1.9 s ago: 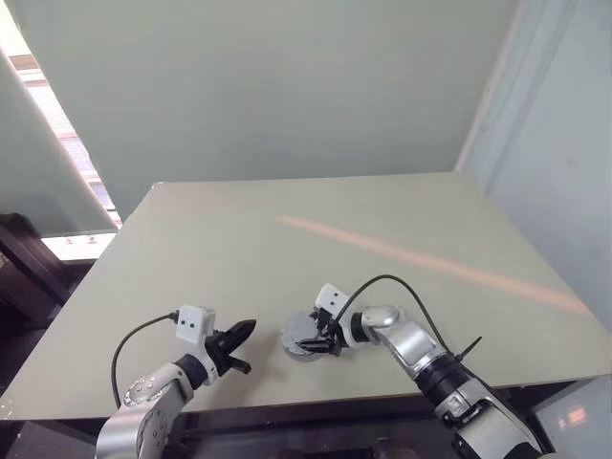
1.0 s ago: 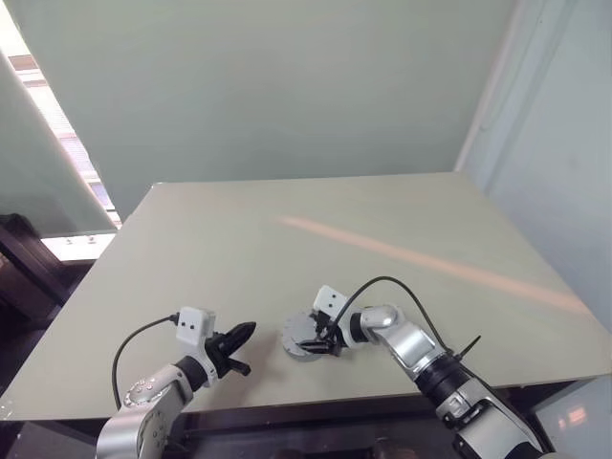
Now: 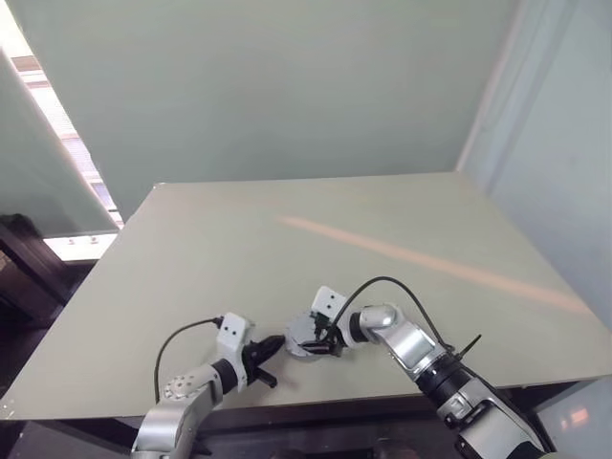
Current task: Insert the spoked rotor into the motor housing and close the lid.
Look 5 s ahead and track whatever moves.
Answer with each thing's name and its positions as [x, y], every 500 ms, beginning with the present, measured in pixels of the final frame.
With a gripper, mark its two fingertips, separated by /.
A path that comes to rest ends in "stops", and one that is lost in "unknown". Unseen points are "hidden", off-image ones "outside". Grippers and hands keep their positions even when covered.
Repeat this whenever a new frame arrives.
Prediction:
round grey motor housing with lid: [306, 338] [309, 339] [309, 339] [309, 339] [308, 339] [302, 339] [302, 337] [302, 335] [300, 333] [298, 330] [295, 330]
left gripper: [285, 338]/[283, 336] [293, 338]/[290, 335] [293, 337]/[290, 334] [293, 336]/[290, 333] [293, 336]/[290, 333] [287, 336]/[284, 333] [285, 335]/[283, 332] [284, 334]/[281, 332] [282, 333]/[279, 331] [280, 333]/[277, 331] [267, 318]/[250, 322]
right gripper: [297, 345]/[310, 316] [301, 350]/[315, 317] [312, 324]/[325, 314] [325, 315]/[344, 325] [310, 324]/[327, 340] [303, 324]/[319, 341] [306, 324]/[317, 339] [308, 324]/[315, 337] [307, 321]/[313, 334] [306, 317]/[312, 331] [303, 317]/[309, 331]

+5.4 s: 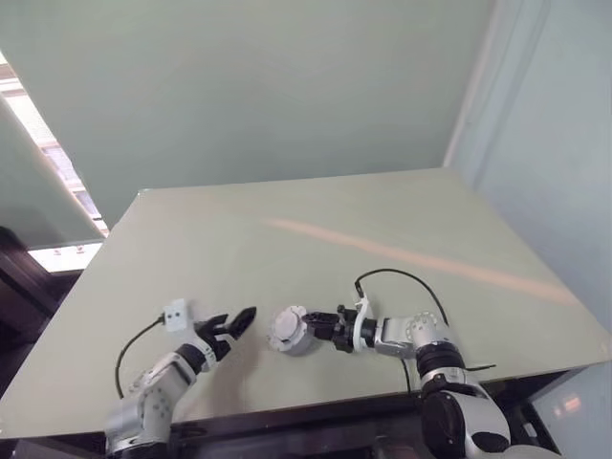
round grey motor housing with lid: [292, 330] [292, 320] [291, 311] [291, 302] [291, 302] [291, 301] [282, 301] [259, 300] [237, 299] [225, 301] [222, 305]
left gripper: [256, 307]/[229, 315] [258, 302]/[242, 315] [270, 297]/[263, 312] [282, 293]/[281, 310] [281, 291]/[280, 309] [280, 289]/[280, 308] [270, 288]/[271, 307] [251, 287]/[253, 305] [232, 285]/[235, 302] [222, 286]/[225, 303] [210, 285]/[210, 305]
right gripper: [301, 317]/[307, 331] [303, 309]/[308, 322] [302, 300]/[307, 314] [301, 293]/[306, 307] [298, 289]/[305, 307] [295, 285]/[304, 308] [293, 290]/[305, 306] [295, 306]/[309, 302] [296, 323]/[314, 298] [296, 330]/[316, 297] [298, 330]/[318, 298]

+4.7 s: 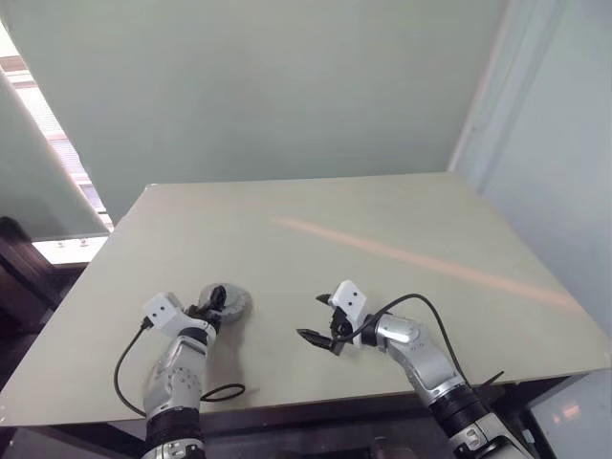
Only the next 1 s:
left gripper: [221, 286]/[224, 304] [203, 285]/[201, 306] [288, 294]/[256, 281]
right gripper: [295, 330]/[316, 297] [299, 330]/[319, 298] [341, 299]/[365, 278]

